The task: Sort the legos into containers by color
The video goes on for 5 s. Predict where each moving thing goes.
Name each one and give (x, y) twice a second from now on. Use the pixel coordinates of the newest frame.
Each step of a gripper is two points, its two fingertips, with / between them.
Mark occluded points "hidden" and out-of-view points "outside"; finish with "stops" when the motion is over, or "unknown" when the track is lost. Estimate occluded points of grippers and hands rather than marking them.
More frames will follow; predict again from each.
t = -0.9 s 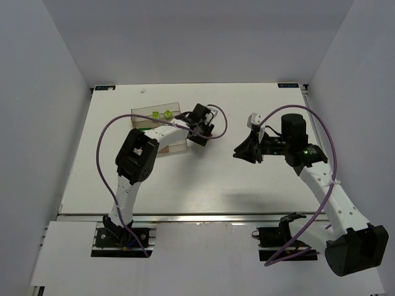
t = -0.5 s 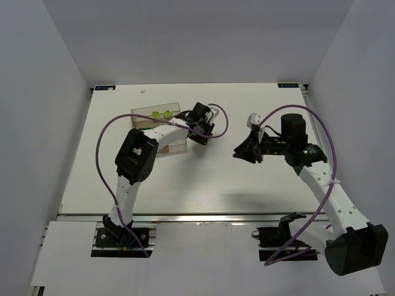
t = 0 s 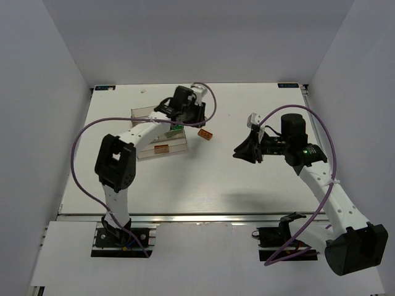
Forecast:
robot's left gripper: (197, 121)/(204, 123) (169, 98)/(176, 99) (162, 103)/(169, 103) (161, 107)/(167, 107) (158, 107)/(168, 107) (156, 109)/(168, 109) (149, 102)/(167, 100) (141, 99)/(159, 97) stops
robot's right gripper: (233, 154)/(233, 150) (232, 155)/(233, 151) (233, 154)/(234, 150) (233, 154)/(234, 150) (233, 154)/(234, 150) (232, 156)/(232, 152) (211, 149)/(216, 134) (198, 143)/(208, 130) (199, 134)/(208, 122) (204, 137)/(212, 127) (205, 136)/(208, 132)

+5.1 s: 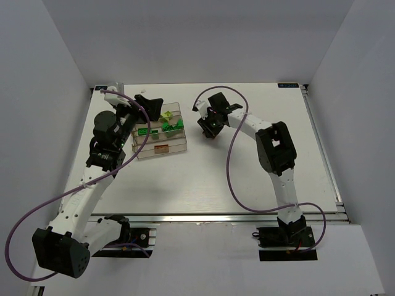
orange lego brick: (210, 134) (192, 123) (181, 129) (177, 140) stops
robot's left gripper: (143, 99)/(161, 98) (142, 100)/(161, 99) (141, 99)/(160, 99) (141, 99)/(160, 99) (144, 100)/(162, 100) (159, 105)/(176, 106) (171, 112)/(188, 116) stops
robot's right gripper: (207, 136)/(210, 132) (191, 126)/(193, 121) (176, 134)/(178, 129) (173, 136)/(176, 129) (185, 141)/(194, 128) (221, 130)/(235, 119) (229, 148)/(242, 134) (232, 139)/(248, 128) stops

